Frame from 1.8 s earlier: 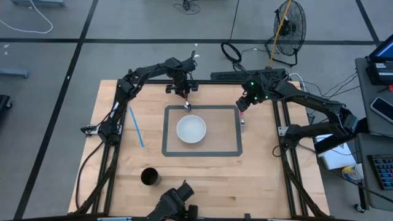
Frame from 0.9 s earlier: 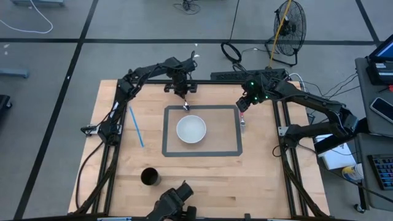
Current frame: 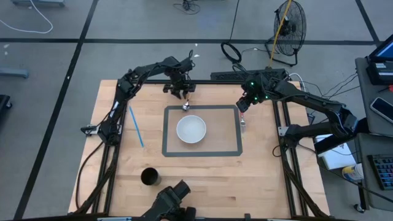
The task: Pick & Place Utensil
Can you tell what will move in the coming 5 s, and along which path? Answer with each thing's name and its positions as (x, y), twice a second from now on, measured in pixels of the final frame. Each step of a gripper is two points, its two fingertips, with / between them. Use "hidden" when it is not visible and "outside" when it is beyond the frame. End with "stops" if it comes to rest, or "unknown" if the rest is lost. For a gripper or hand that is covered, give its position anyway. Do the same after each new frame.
orange-handled spoon: (188, 98) (187, 98) (187, 98) (187, 98) (187, 98) (188, 99) (189, 99) (190, 99) (193, 95) (196, 90) (199, 85)
robot's left gripper: (180, 100)/(185, 99) (184, 101)/(190, 102) (184, 98)/(189, 100) (184, 98)/(188, 100) (182, 100)/(185, 102) (183, 102)/(184, 102) (184, 103)/(184, 103) (184, 103)/(184, 103) (186, 100)/(186, 100) (188, 98)/(188, 98) (196, 88)/(196, 88)

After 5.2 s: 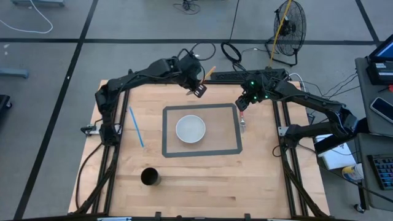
orange-handled spoon: (202, 82) (197, 82) (192, 82) (187, 95) (183, 107) (187, 114) (187, 114) (187, 115) (188, 116) (192, 120) (194, 123)
robot's left gripper: (199, 85)/(199, 85) (203, 91)/(203, 91) (192, 86)/(192, 86) (188, 102)/(188, 102) (185, 113)/(185, 113) (190, 121)/(190, 121) (189, 120)/(189, 120) (190, 120)/(190, 120) (189, 119)/(190, 119) (188, 119)/(191, 119) (191, 117)/(194, 117)

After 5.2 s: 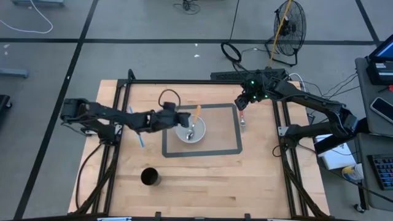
pink-handled fork: (242, 117) (242, 117) (242, 117) (242, 117) (242, 117) (243, 117) (245, 117) (245, 117) (245, 116) (239, 106) (232, 95)
robot's left gripper: (189, 113)/(191, 113) (163, 107)/(166, 108) (164, 103)/(166, 104) (165, 102)/(167, 103) (166, 101)/(168, 102) stops
robot's right gripper: (235, 100)/(240, 96) (235, 102)/(241, 99) (239, 110)/(246, 109) (238, 112)/(244, 112) (238, 113)/(245, 113) (239, 115)/(245, 115) (243, 116)/(244, 116) (243, 116)/(244, 116) (242, 114)/(243, 114) (237, 104)/(238, 104) (229, 92)/(230, 92)

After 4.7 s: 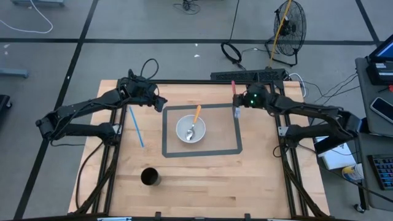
pink-handled fork: (235, 99) (230, 92) (220, 90) (209, 93) (200, 91) (191, 103) (186, 108) (185, 110) stops
robot's left gripper: (165, 98)/(168, 100) (166, 98)/(168, 99) (166, 96)/(168, 97) (167, 95)/(169, 97) (166, 95)/(168, 96) (162, 89)/(164, 90) (169, 92)/(170, 93) (180, 99)/(179, 100) (186, 101)/(185, 103) (186, 104)/(185, 107) (186, 105)/(186, 107)
robot's right gripper: (233, 97)/(234, 98) (227, 90)/(228, 90) (219, 89)/(219, 88) (208, 91)/(208, 91) (196, 92)/(197, 91) (189, 102)/(190, 101) (184, 108)/(184, 108) (182, 108)/(183, 107) (182, 111)/(182, 110) stops

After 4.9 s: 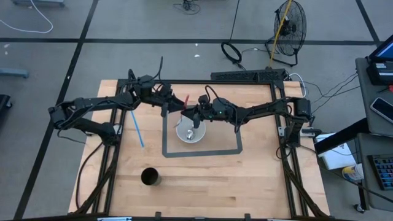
robot's left gripper: (187, 104)/(186, 108) (186, 105)/(186, 105) (187, 106)/(187, 106) (185, 103)/(185, 104) (175, 101)/(175, 102) (173, 99)/(175, 103) (178, 98)/(181, 102) (177, 105)/(179, 110) (180, 105)/(182, 109) (178, 108)/(180, 112) (179, 108)/(179, 110)
robot's right gripper: (182, 112)/(182, 111) (182, 112)/(182, 112) (182, 113)/(182, 113) (182, 114)/(182, 114) (201, 108)/(202, 106) (230, 101)/(234, 97) (234, 101)/(238, 97) stops

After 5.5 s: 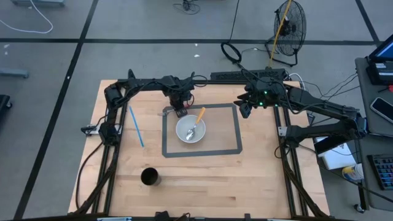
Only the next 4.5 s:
pink-handled fork: (175, 109) (175, 108) (175, 104) (184, 95) (195, 93) (202, 108) (199, 113) (195, 117) (192, 119) (193, 121)
robot's left gripper: (177, 110)/(177, 111) (176, 110)/(177, 111) (178, 102)/(179, 103) (187, 88)/(188, 88) (199, 88)/(200, 89) (205, 102)/(206, 103) (202, 109)/(202, 109) (196, 114)/(197, 114) (193, 116)/(194, 116) (191, 116)/(194, 117)
robot's right gripper: (234, 101)/(237, 97) (234, 101)/(237, 97) (234, 101)/(237, 97) (234, 101)/(237, 97) (234, 101)/(237, 97) (236, 99)/(238, 94) (245, 98)/(247, 93) (247, 104)/(248, 100) stops

